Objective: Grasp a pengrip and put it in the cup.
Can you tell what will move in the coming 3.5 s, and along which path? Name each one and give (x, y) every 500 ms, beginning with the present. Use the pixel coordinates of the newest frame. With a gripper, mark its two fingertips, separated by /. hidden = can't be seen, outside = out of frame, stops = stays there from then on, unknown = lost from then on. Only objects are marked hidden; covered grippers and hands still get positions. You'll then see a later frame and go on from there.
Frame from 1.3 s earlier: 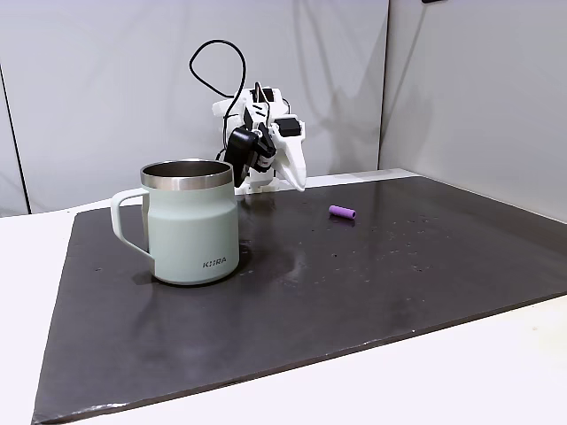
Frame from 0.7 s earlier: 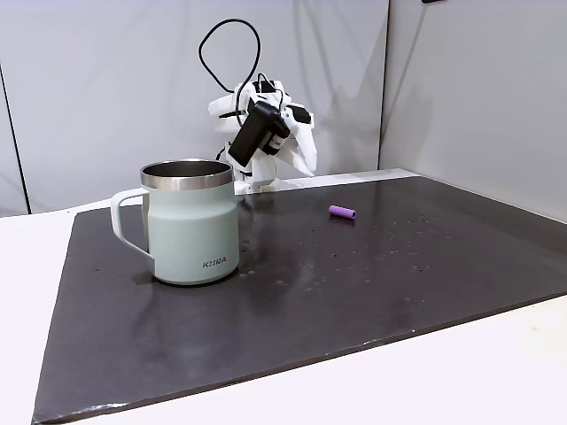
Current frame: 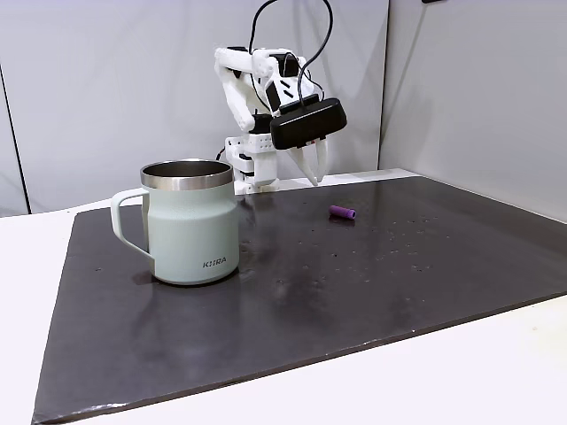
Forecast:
purple pen grip: (342, 212) (342, 212) (342, 212) (330, 194) (318, 175) (260, 129) (212, 107) (189, 122)
white robot gripper: (315, 185)/(320, 182) (325, 206)/(334, 204) (330, 214)/(360, 206) (321, 197)/(342, 191) (312, 180)/(323, 177) (255, 136)/(266, 133) (206, 116)/(218, 113) (179, 127)/(202, 129)

